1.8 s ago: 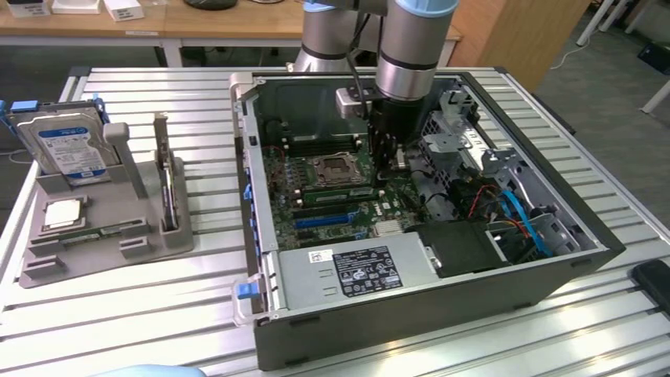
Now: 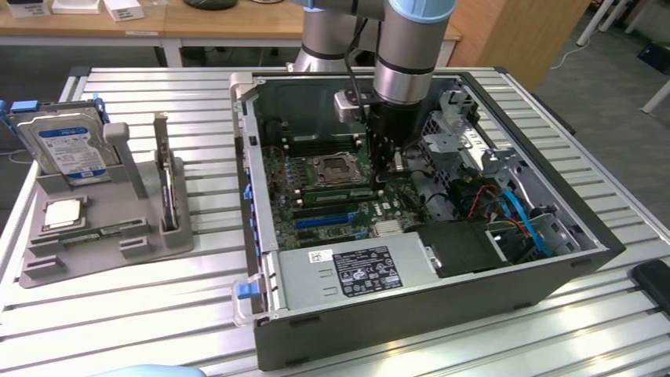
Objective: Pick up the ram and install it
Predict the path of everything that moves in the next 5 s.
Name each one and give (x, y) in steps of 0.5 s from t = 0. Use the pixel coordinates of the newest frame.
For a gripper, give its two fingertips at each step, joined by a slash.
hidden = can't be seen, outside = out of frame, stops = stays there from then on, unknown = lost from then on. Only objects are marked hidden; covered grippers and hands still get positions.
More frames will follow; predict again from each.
gripper: (373, 188)/(373, 188) (373, 188)/(373, 188) (372, 186)/(372, 186) (365, 187)/(365, 187) (357, 188)/(357, 188) (349, 189)/(349, 189) (342, 190)/(342, 190) (335, 190)/(335, 191) (328, 191)/(328, 191) (322, 192)/(322, 192) (322, 192)/(322, 192)

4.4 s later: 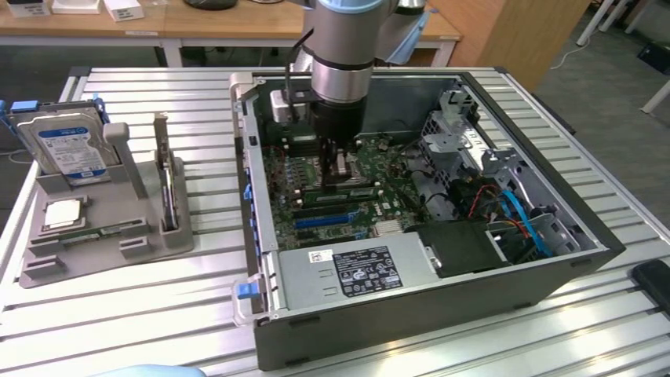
gripper: (324, 192)/(324, 192) (322, 192)/(322, 192) (321, 193)/(321, 193) (321, 193)/(321, 193) (321, 194)/(321, 194) (320, 195)/(321, 195) (320, 193)/(320, 193) (319, 190)/(319, 190) (324, 189)/(324, 189) (332, 187)/(332, 187) (339, 183)/(340, 183)

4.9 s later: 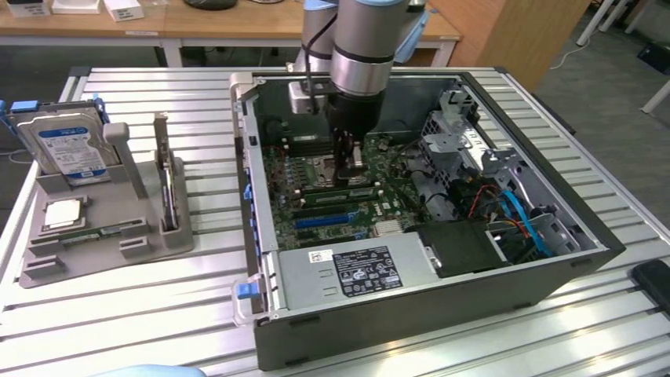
gripper: (338, 184)/(338, 184) (344, 178)/(344, 178) (347, 173)/(347, 173) (348, 168)/(348, 168) (349, 163)/(349, 163) (350, 159)/(350, 159) (351, 154)/(351, 155) stops

